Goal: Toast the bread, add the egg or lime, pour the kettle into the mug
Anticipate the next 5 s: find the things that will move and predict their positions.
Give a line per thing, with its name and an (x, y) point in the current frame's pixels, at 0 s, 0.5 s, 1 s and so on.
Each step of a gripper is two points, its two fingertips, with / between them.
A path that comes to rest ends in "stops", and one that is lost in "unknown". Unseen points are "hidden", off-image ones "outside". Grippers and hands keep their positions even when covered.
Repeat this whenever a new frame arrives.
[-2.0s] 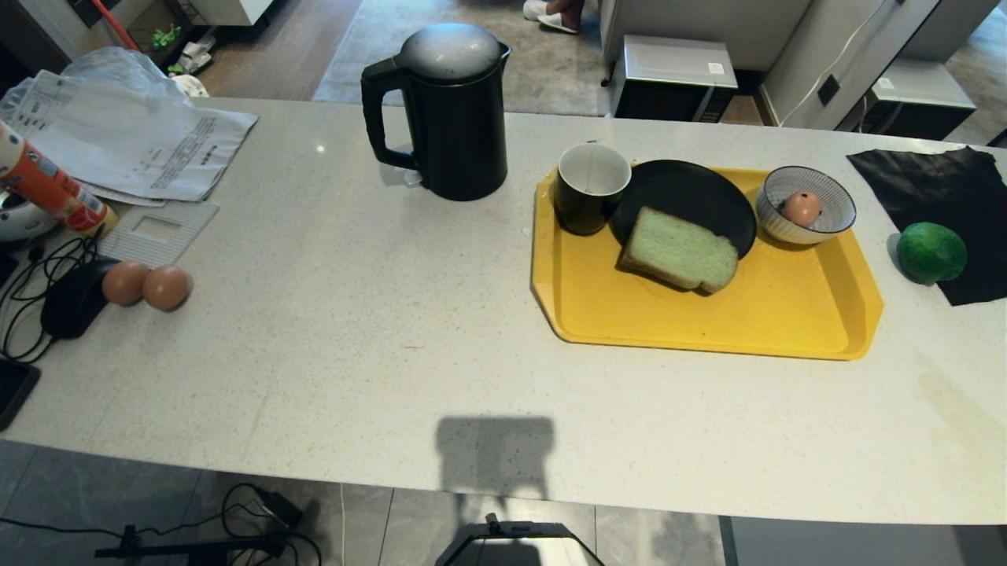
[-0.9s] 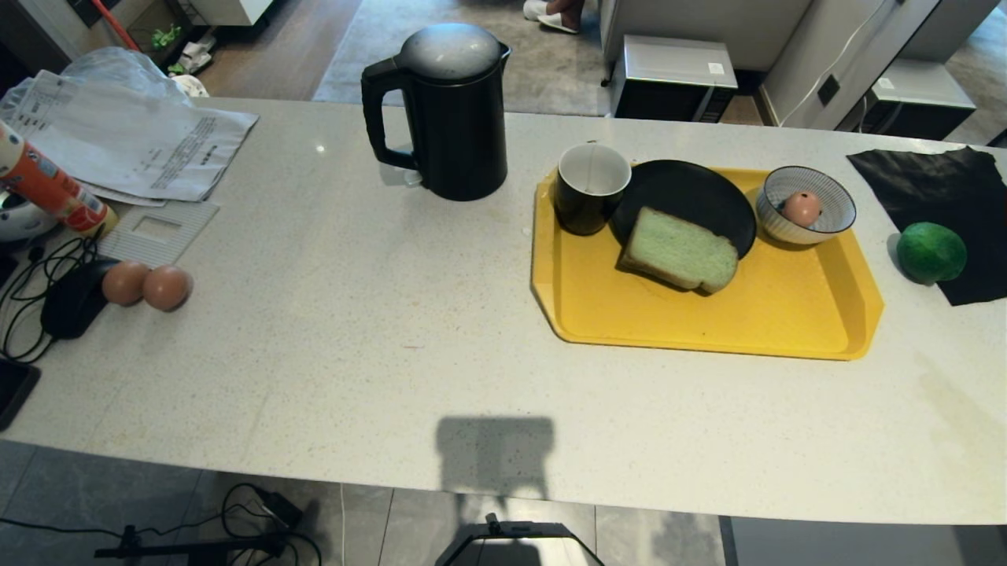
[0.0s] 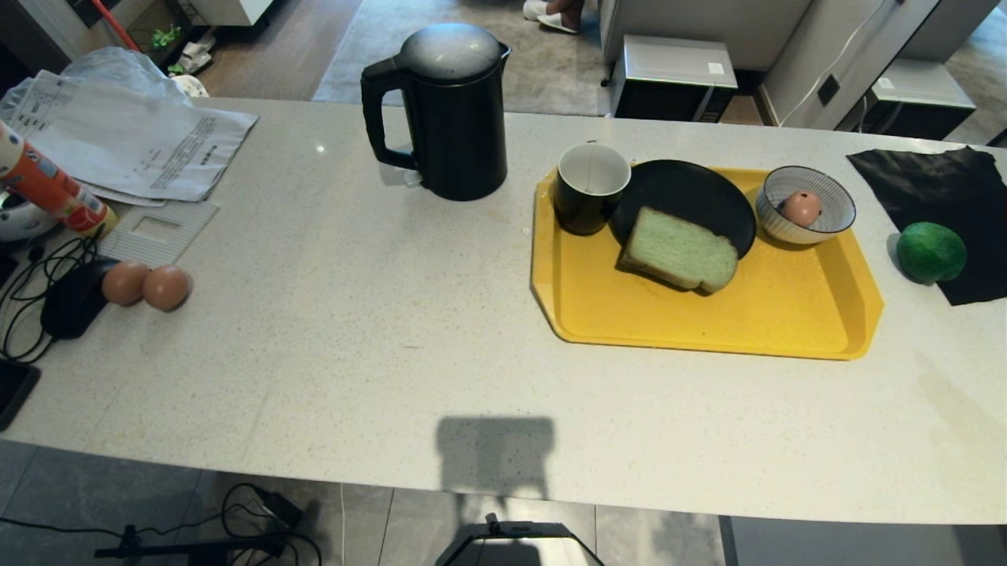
green bread slice: (678, 250) (678, 250) (678, 250) (678, 250) (678, 250) (678, 250) (678, 250) (678, 250) (678, 250) (676, 253) (665, 268)
robot's right gripper: outside outside (961, 440)/(962, 440) (836, 403)/(837, 403) (728, 354)/(729, 355) (748, 381)/(749, 381) (816, 393)/(817, 393) (812, 402)/(813, 403) (779, 392)/(780, 392) (773, 366)/(774, 366) (748, 335)/(750, 335)

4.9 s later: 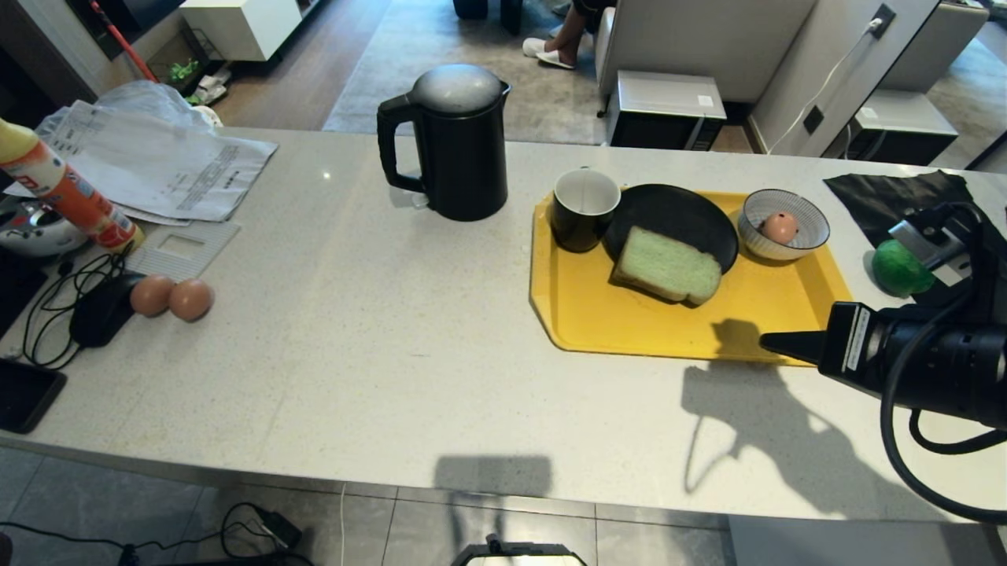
robot's right gripper: (752, 338)/(753, 339) (723, 346)/(724, 347) (700, 320)/(701, 321) (697, 294)/(713, 303) (693, 278)/(727, 307) (678, 272)/(714, 307) (669, 278)/(708, 314) (663, 273)/(701, 310) (658, 264)/(694, 304) (653, 261)/(688, 303) (653, 261)/(686, 307)

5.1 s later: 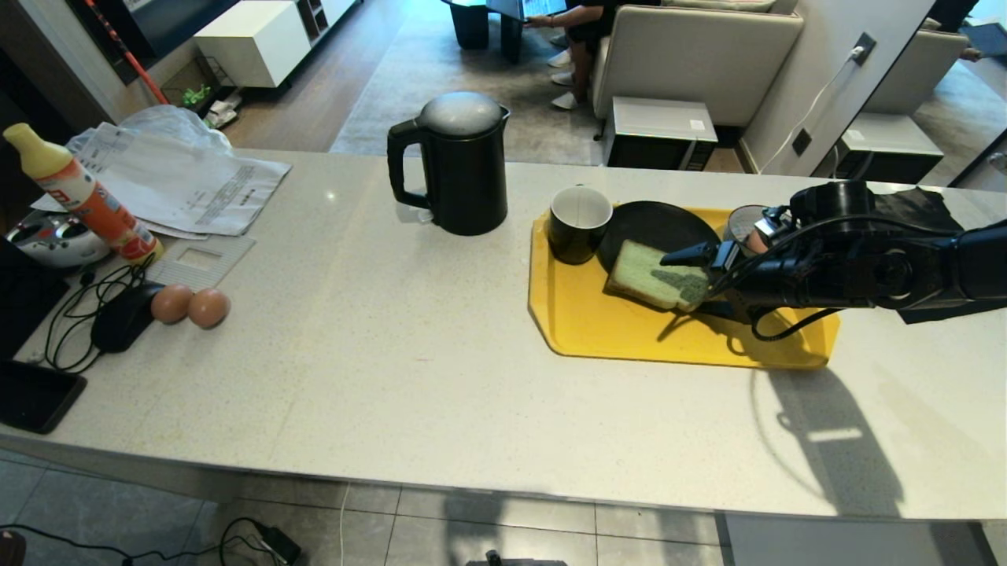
green bread slice: (656, 277) (656, 277) (659, 277) (663, 278) (667, 271) (677, 250) (726, 181) (813, 123) (920, 79) (977, 62) (990, 69)
robot's right gripper: (653, 262)/(686, 307) (654, 269)/(685, 312) (666, 292)/(673, 301) (678, 294)/(680, 296) (681, 281)/(683, 283) (690, 250)/(691, 253) (733, 172)/(734, 175) (834, 125)/(836, 126) (970, 72)/(973, 72) outside outside

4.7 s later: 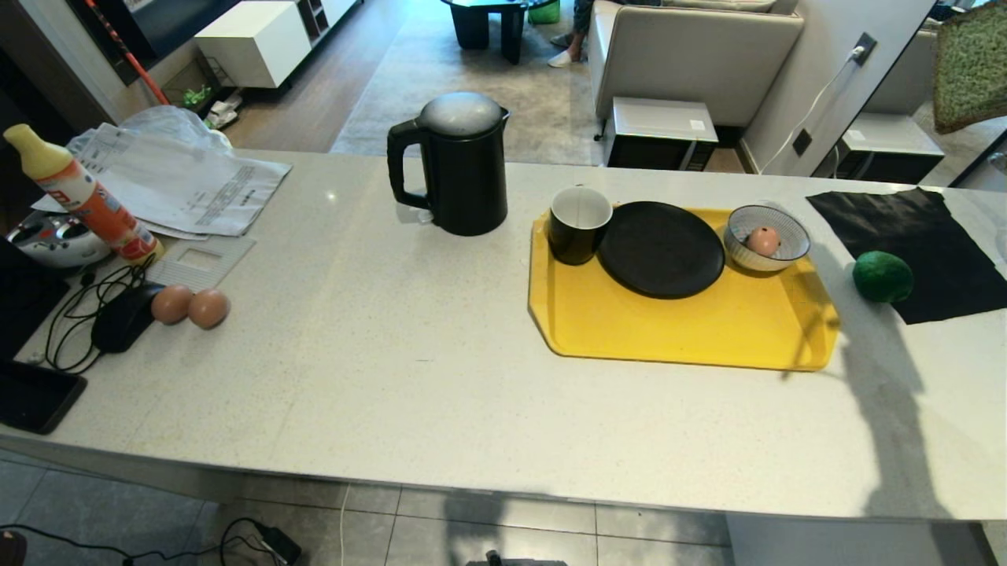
green bread slice: (988, 63) (991, 74) (995, 83) (998, 77) (1001, 72) (1003, 72) (1005, 72) (1005, 71) (1004, 69) (1002, 66) (995, 61)

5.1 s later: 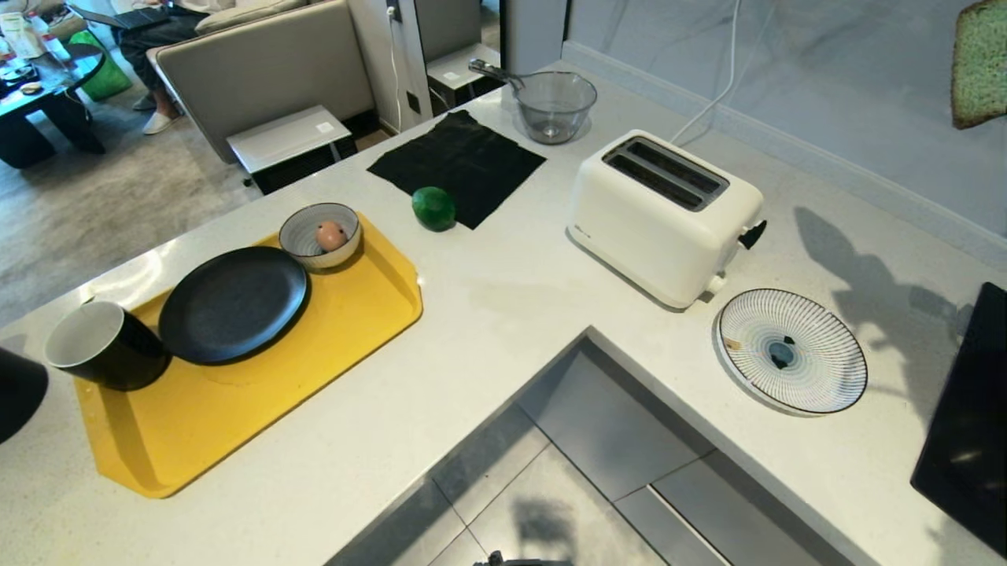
green bread slice: (994, 60) (952, 44) (909, 28) (899, 31) (898, 32) (894, 34) (891, 39) (848, 52) (817, 77) (843, 73) (870, 69)
robot's right gripper: outside outside (959, 26)/(962, 23) (947, 34)/(949, 32) (950, 32)/(953, 30) (938, 39)/(941, 37) (936, 42)/(939, 40) (881, 57)/(884, 54) (838, 89)/(841, 86) (874, 79)/(877, 76) (889, 80)/(892, 77)

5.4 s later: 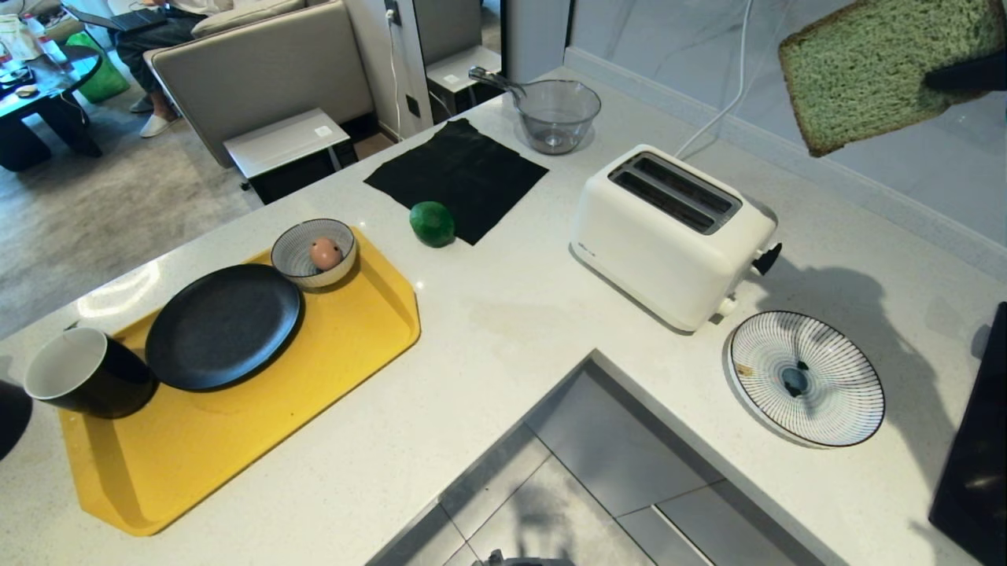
green bread slice: (891, 66) (902, 74) (913, 82) (923, 90) (918, 90) (915, 65) (893, 35) (881, 36) (886, 31) stops
robot's right gripper: (920, 73)/(923, 71) (970, 64)/(974, 62) (970, 90)/(973, 88) (960, 100)/(963, 99) (953, 102)/(956, 100) (956, 92)/(959, 90) (942, 30)/(946, 27) (930, 38)/(933, 35) (941, 30)/(944, 26) (943, 28)/(946, 24) (937, 22)/(940, 18)

